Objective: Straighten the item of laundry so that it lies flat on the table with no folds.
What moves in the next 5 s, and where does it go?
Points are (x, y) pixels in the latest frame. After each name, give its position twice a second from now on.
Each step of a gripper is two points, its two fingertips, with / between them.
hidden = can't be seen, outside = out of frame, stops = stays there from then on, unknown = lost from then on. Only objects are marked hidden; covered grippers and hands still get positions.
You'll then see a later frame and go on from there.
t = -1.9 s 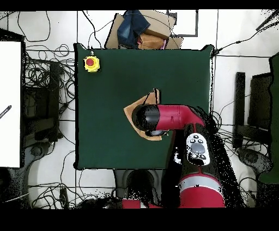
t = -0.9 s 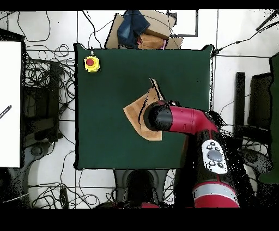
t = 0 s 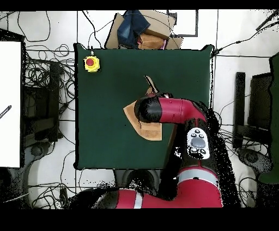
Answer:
orange towel: (148, 111) (150, 106) (152, 105) (153, 104) (153, 104) (153, 104) (153, 104) (154, 104) stops
gripper: (160, 98)/(160, 98) (165, 90)/(165, 90) (168, 89)/(168, 89) (171, 86)/(171, 86) (170, 87)/(170, 87) (170, 88)/(170, 88) (170, 88)/(170, 88) (167, 89)/(175, 87) (171, 89)/(174, 88) (173, 88)/(173, 88) (172, 84)/(172, 84)

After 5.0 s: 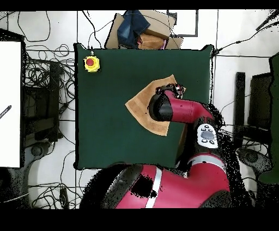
gripper: (172, 84)/(172, 84) (171, 86)/(171, 86) (171, 91)/(171, 91) (172, 94)/(172, 94) (177, 87)/(177, 87) (177, 83)/(177, 83) (178, 79)/(178, 79) (180, 83)/(180, 83) (181, 84)/(181, 84) (178, 82)/(178, 82) (168, 78)/(168, 78)

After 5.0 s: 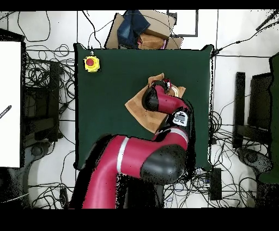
gripper: (168, 78)/(168, 78) (160, 76)/(160, 76) (163, 77)/(163, 77) (165, 82)/(165, 82) (166, 89)/(166, 89) (170, 87)/(170, 87) (170, 90)/(170, 90) (164, 91)/(164, 91) (164, 92)/(164, 92) (167, 94)/(167, 94) (164, 96)/(164, 96)

